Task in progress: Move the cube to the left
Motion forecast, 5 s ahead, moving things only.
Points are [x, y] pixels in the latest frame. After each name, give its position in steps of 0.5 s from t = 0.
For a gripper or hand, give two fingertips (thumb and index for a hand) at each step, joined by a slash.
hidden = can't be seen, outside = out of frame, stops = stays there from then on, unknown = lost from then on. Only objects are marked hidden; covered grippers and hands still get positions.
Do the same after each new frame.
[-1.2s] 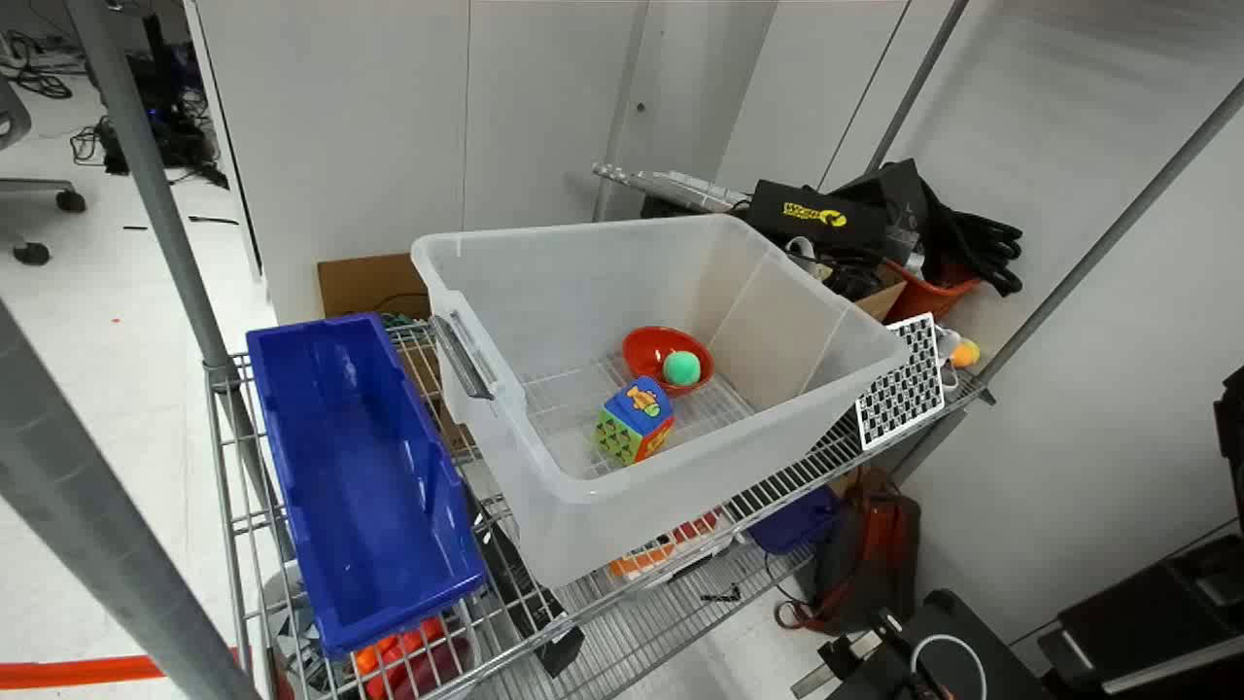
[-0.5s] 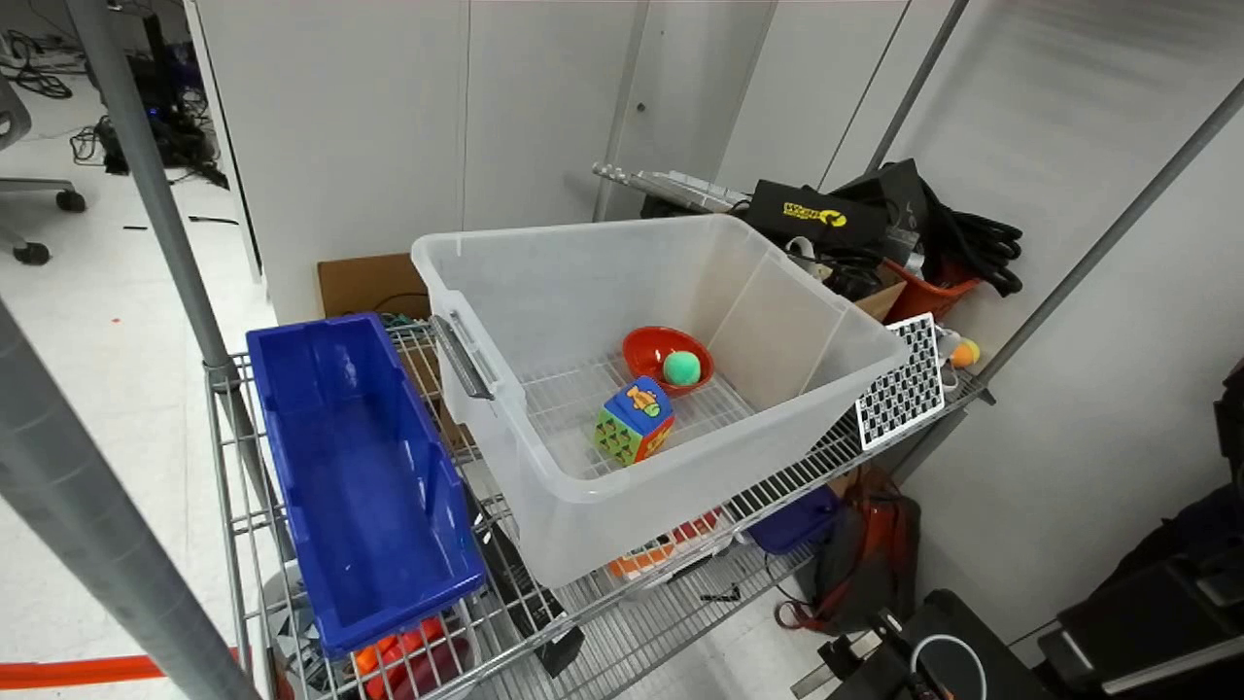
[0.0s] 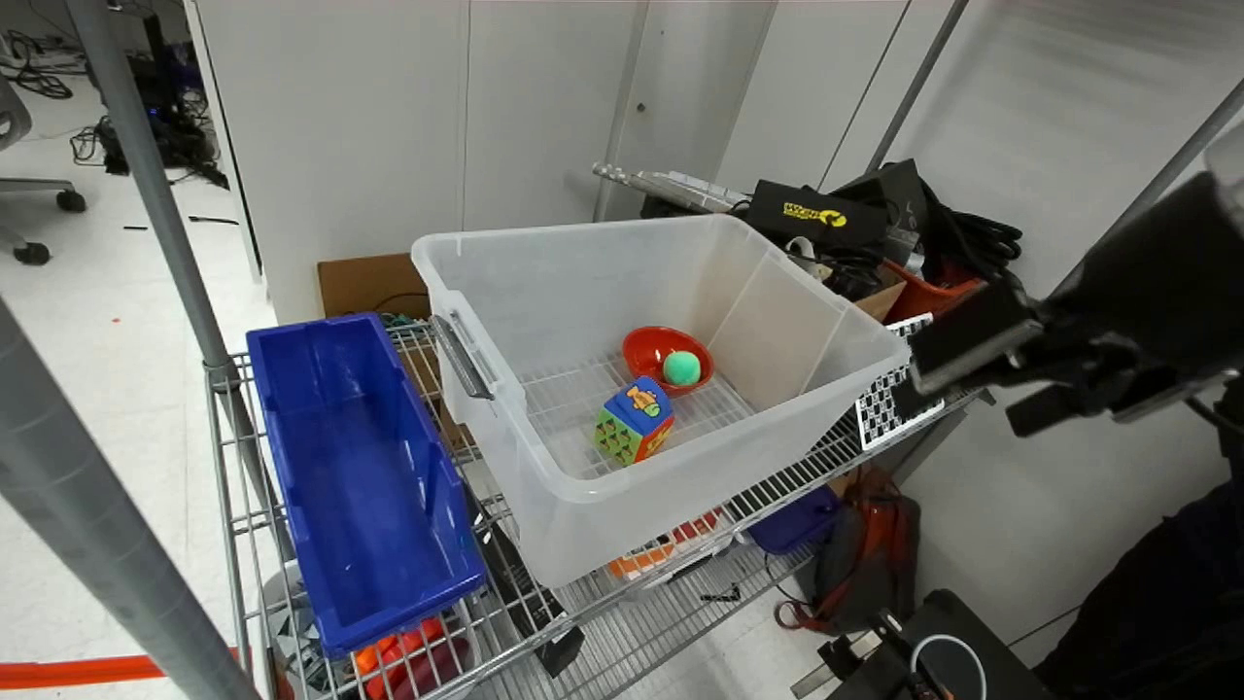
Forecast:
multicolored soft cube: [634, 422] [634, 422] [634, 422] [634, 422] [634, 422] [633, 423] [604, 436] [559, 455] stops
clear plastic bin: [641, 381] [641, 381] [641, 381] [641, 381] [641, 381] [641, 381] [641, 381] [625, 388] stops
human hand: outside [1077, 332]/[1057, 346] [1028, 354]/[991, 385] [979, 418]/[949, 454] [982, 455]/[957, 491] [992, 485]/[971, 520] [1058, 455]/[1039, 481] [1047, 477]/[1027, 507] [1081, 439]/[1058, 469] [1152, 362]/[1127, 387] [1226, 274]/[1215, 296]
gripper: [1011, 420]/[904, 403] [883, 342]/[794, 306] [768, 369]/[706, 323] [701, 366]/[652, 323] [682, 399]/[638, 362] [660, 429]/[625, 403] [636, 423]/[619, 412] [562, 451]/[548, 441] [575, 465]/[554, 449] [597, 464]/[550, 428] [640, 423]/[582, 378]

